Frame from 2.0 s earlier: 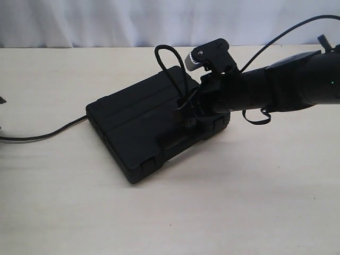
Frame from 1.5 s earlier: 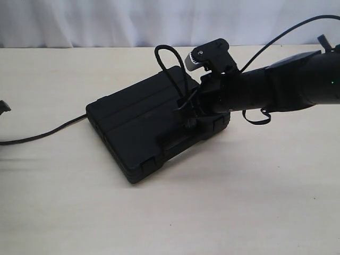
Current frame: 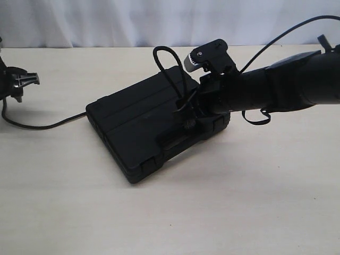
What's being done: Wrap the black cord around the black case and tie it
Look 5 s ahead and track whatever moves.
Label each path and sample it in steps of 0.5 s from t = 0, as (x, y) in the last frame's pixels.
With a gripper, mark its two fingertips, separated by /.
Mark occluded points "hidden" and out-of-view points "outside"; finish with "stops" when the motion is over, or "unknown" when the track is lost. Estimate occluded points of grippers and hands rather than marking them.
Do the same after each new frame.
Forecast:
black plastic case: (156, 123) (156, 123) (156, 123) (155, 122) (152, 121) (150, 120) (149, 120) (149, 120) (150, 118) (150, 115) (150, 115)
black cord: (110, 105) (113, 102) (115, 98) (121, 88) (131, 78) (150, 76) (163, 78) (167, 80) (170, 77) (178, 75) (179, 79)
robot's left gripper: (0, 102)/(23, 98) outside/(18, 101) (16, 105)/(17, 105) (55, 49)/(56, 49) (94, 18)/(94, 18) (115, 33)/(115, 34) (148, 46)/(148, 47) (159, 58)/(159, 59) (154, 50)/(154, 51) (159, 45)/(159, 46) (159, 45)/(159, 46)
robot's right gripper: (178, 106)/(182, 104) (178, 106)/(181, 104) (178, 106)/(181, 104) (175, 109)/(178, 106) (178, 103)/(180, 100) (180, 87)/(183, 85) (206, 85)/(208, 84) (202, 85)/(205, 84) (202, 87)/(204, 86) (216, 86)/(217, 85) (214, 96)/(215, 95)

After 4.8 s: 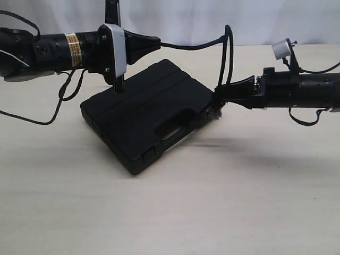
black cord: (179, 78) (178, 82) (190, 79) (195, 75) (195, 74) (195, 74) (195, 73) (195, 72) (194, 71) (195, 70) (210, 71)
robot's left gripper: (159, 45)/(159, 46) (166, 50)/(166, 51) (195, 56)/(195, 57) (206, 45)/(207, 47) (206, 45)/(207, 47) (206, 45)/(207, 47) (207, 45)/(207, 46) (204, 38)/(204, 39) (180, 4)/(192, 32) (89, 8)/(110, 23) (110, 61)/(126, 75)
robot's right gripper: (214, 94)/(215, 93) (203, 105)/(204, 103) (201, 97)/(205, 94) (225, 85)/(234, 81) (244, 47)/(255, 40) (252, 27)/(259, 30) (241, 31)/(243, 31) (243, 26)/(243, 26) (243, 25)/(244, 25) (245, 17)/(246, 18) (292, 9)/(294, 9)

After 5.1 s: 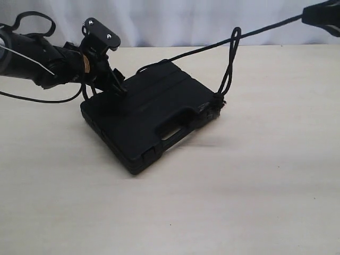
black cord: (214, 72) (226, 75) (211, 100) (208, 103) (206, 98) (203, 90) (204, 92) (208, 110) stops
robot's left gripper: (108, 67)/(125, 81) (110, 77)/(127, 89) stops
robot's right gripper: (305, 15)/(307, 15) outside (313, 38)/(315, 38) (260, 106)/(274, 101) (240, 118)/(252, 114) (232, 110)/(233, 109) (239, 89)/(241, 88) (268, 104)/(270, 103) (268, 111)/(271, 109) (238, 137)/(250, 132) (234, 140)/(242, 137)

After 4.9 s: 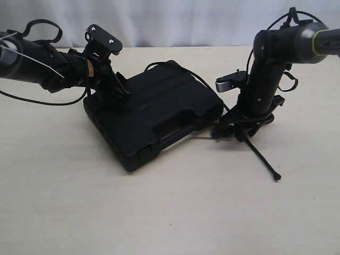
black cord: (209, 113) (207, 106) (208, 105) (212, 108) (207, 97) (192, 74) (202, 69) (188, 64) (179, 63) (176, 62) (164, 64)
robot's left gripper: (111, 76)/(126, 89) (111, 76)/(126, 89) (111, 76)/(126, 89) (111, 76)/(127, 89) (133, 77)/(147, 95) (144, 53)/(158, 74) (148, 37)/(164, 59) (171, 29)/(184, 56) (173, 12)/(189, 38) (173, 7)/(190, 32) (184, 7)/(185, 8)
robot's right gripper: (238, 140)/(249, 136) (235, 136)/(237, 136) (238, 115)/(240, 113) (241, 124)/(243, 121) (223, 85)/(224, 82) (208, 35)/(210, 32) (244, 41)/(246, 38) outside outside outside outside

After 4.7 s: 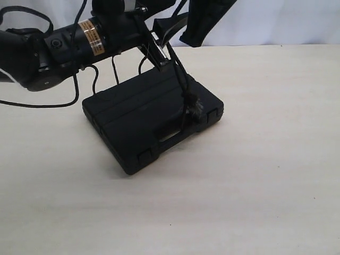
black plastic case: (151, 115) (151, 115) (151, 115) (151, 115) (162, 119) (181, 126) (189, 130) (188, 128) stops
black cord: (175, 61) (155, 66) (137, 73) (127, 77) (124, 82) (121, 88) (118, 96) (116, 101) stops
robot's left gripper: outside/(192, 19) outside outside outside outside (37, 16)/(39, 16) outside outside/(7, 102) outside/(27, 65) (67, 59)/(67, 59) (27, 135)/(27, 135)
robot's right gripper: outside (193, 3)/outside (223, 102)/(253, 101) (178, 122)/(202, 126) (177, 125)/(196, 132) (217, 120)/(225, 122) (225, 117)/(232, 118) (224, 116)/(231, 118) (223, 116)/(233, 118) (265, 92)/(277, 91) (323, 144)/(326, 144)

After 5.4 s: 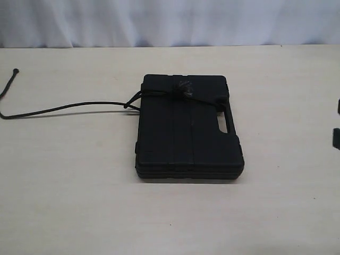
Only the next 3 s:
robot's left gripper: outside (4, 114)/(5, 114) outside outside outside stops

